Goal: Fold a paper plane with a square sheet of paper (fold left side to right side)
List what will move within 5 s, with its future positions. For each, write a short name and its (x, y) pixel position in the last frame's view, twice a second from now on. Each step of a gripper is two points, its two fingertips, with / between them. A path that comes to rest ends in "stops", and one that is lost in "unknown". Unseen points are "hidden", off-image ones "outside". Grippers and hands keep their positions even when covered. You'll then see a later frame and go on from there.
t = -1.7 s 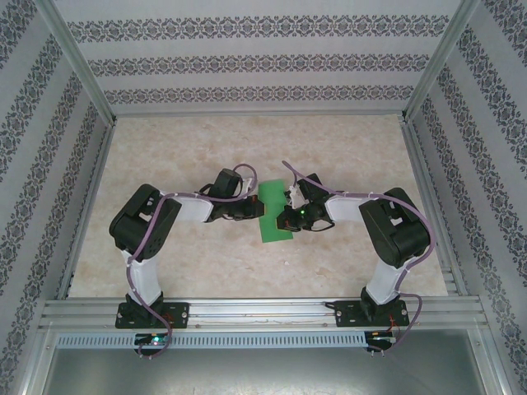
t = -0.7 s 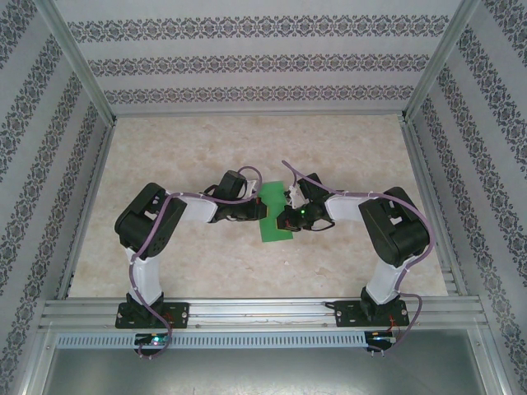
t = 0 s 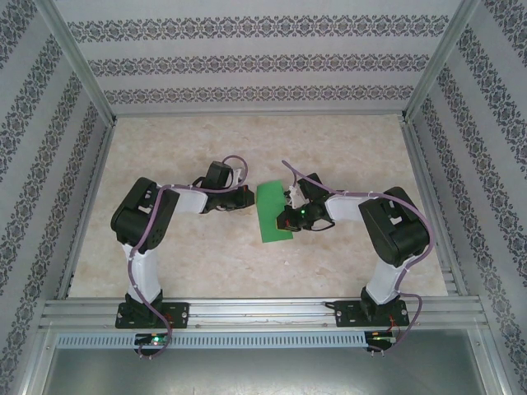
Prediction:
robot's left gripper: (254, 200)/(254, 200) (256, 201)/(256, 201) (269, 202)/(269, 202) (264, 200)/(264, 200) (262, 199)/(262, 199) (258, 184)/(258, 184) (250, 182)/(250, 182) (266, 203)/(266, 203) (262, 209)/(262, 209) stops
robot's right gripper: (278, 228)/(278, 228) (278, 228)/(278, 228) (278, 228)/(278, 228) (278, 228)/(278, 228) (277, 228)/(277, 228) (277, 228)/(277, 228) (276, 228)/(277, 228) (275, 227)/(275, 227) (274, 227)/(275, 227) (279, 213)/(285, 216) (284, 225)/(291, 229)

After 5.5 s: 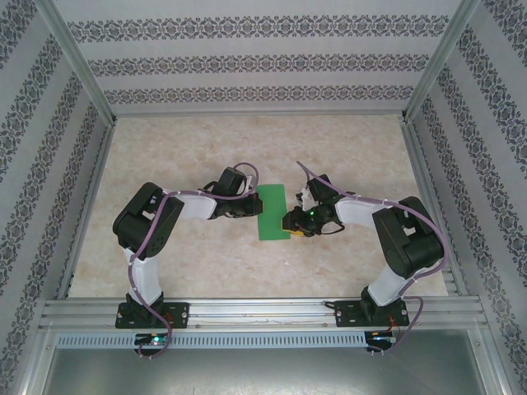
robot's left gripper: (262, 209)/(262, 209) (262, 209)/(262, 209) (262, 209)/(262, 209) (262, 209)/(262, 209) (262, 209)/(262, 209) (262, 209)/(262, 209) (264, 203)/(271, 205) (279, 234)/(292, 248) (279, 225)/(291, 238) (283, 230)/(285, 233) (282, 234)/(282, 234)
robot's right gripper: (283, 229)/(291, 232) (283, 230)/(290, 232) (282, 229)/(289, 232) (281, 222)/(288, 226) (281, 212)/(286, 216) (283, 215)/(284, 216) (284, 214)/(284, 214) (284, 214)/(284, 214) (284, 214)/(284, 214) (284, 214)/(284, 214) (284, 207)/(288, 210)

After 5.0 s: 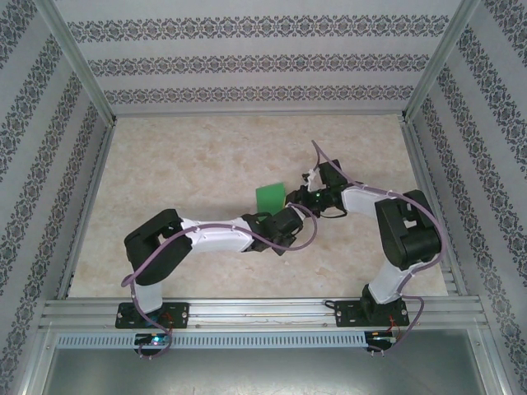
robot's left gripper: (282, 234)/(282, 234) (278, 231)/(278, 231) (277, 226)/(277, 226) (277, 223)/(277, 223) (276, 224)/(276, 224) (272, 224)/(272, 224) (266, 224)/(266, 224) (264, 222)/(264, 222) stops
robot's right gripper: (284, 206)/(288, 209) (298, 201)/(305, 205) (302, 215)/(307, 218) (289, 231)/(289, 231) (286, 235)/(287, 235) stops

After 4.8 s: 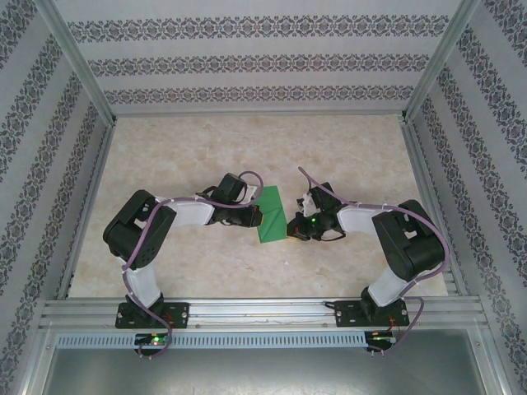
robot's left gripper: (261, 221)/(261, 221) (261, 220)/(261, 220) (260, 219)/(260, 219) (260, 220)/(260, 220) (260, 220)/(260, 220) (261, 219)/(261, 219) (261, 219)/(261, 219) (261, 219)/(261, 219) (258, 216)/(262, 217) (260, 219)/(261, 219) (268, 234)/(268, 234)
robot's right gripper: (286, 235)/(286, 235) (286, 235)/(286, 235) (286, 235)/(286, 235) (286, 235)/(286, 235) (279, 223)/(279, 223) (266, 218)/(266, 218) (268, 220)/(268, 220) stops

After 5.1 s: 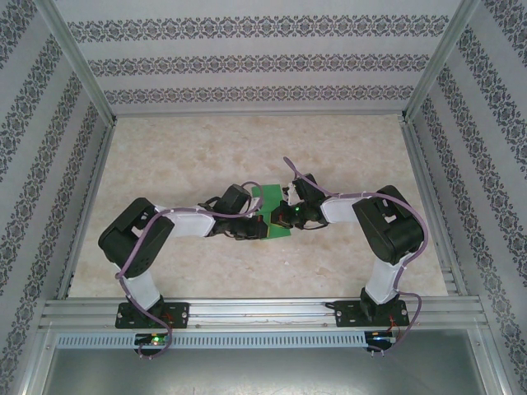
robot's right gripper: (270, 222)/(270, 222) (270, 222)/(270, 223) (270, 222)/(270, 223) (270, 223)/(270, 223) (270, 223)/(270, 223) (270, 223)/(270, 223) (270, 219)/(270, 219) (267, 220)/(267, 220) (268, 221)/(268, 222) (272, 219)/(272, 219) (280, 208)/(280, 208)

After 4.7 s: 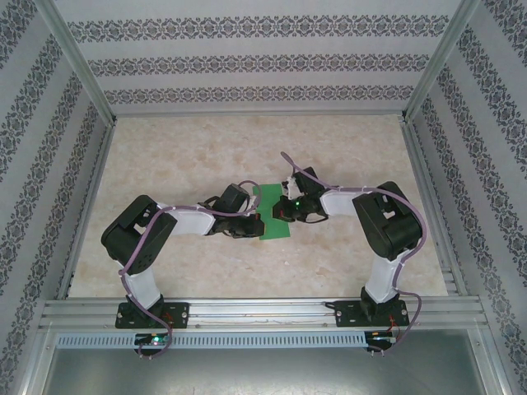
robot's left gripper: (263, 232)/(263, 232) (263, 232)/(263, 232) (263, 232)/(263, 232) (263, 232)/(263, 232) (260, 233)/(260, 233) (276, 219)/(276, 219) (274, 226)/(274, 226) (274, 226)/(274, 226) (265, 234)/(265, 234) (256, 231)/(260, 231) (261, 217)/(266, 217)
robot's right gripper: (273, 216)/(274, 216) (285, 205)/(285, 205) (281, 205)/(281, 205) (275, 213)/(275, 213) (279, 213)/(279, 213) (279, 213)/(279, 213) (279, 213)/(279, 213) (279, 213)/(279, 213) (279, 213)/(279, 213) (280, 210)/(284, 212) (293, 200)/(305, 206)

